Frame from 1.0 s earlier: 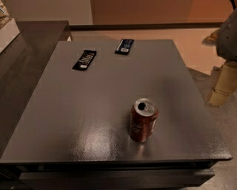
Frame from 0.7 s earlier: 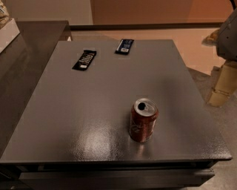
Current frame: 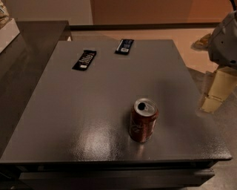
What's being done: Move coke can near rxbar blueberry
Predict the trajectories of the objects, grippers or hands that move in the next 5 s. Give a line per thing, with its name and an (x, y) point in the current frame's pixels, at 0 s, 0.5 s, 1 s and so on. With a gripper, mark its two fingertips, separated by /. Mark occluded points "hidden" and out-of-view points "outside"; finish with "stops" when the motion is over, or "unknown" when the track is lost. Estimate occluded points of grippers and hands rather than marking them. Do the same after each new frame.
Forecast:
red coke can: (143, 120) (143, 120) (143, 120) (143, 120) (143, 119) (142, 111) (140, 87) (138, 66) (135, 48) (136, 44) (136, 45)
robot gripper with tan fingers: (202, 114)/(192, 46) (182, 128)/(170, 60) (166, 141)/(151, 74) (156, 143)/(142, 84) (147, 134)/(137, 94) (139, 117)/(135, 92) (135, 90)/(135, 70) (130, 65)/(135, 50) (126, 46)/(131, 34) (127, 42)/(132, 31) (127, 41)/(132, 32)

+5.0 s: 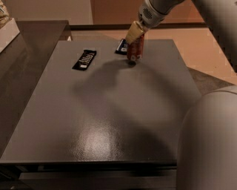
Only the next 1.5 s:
red coke can: (136, 45) (134, 48) stops
robot gripper with tan fingers: (127, 41)/(132, 32) (126, 44)/(131, 34) (125, 45)/(130, 35) (124, 46)/(130, 35)

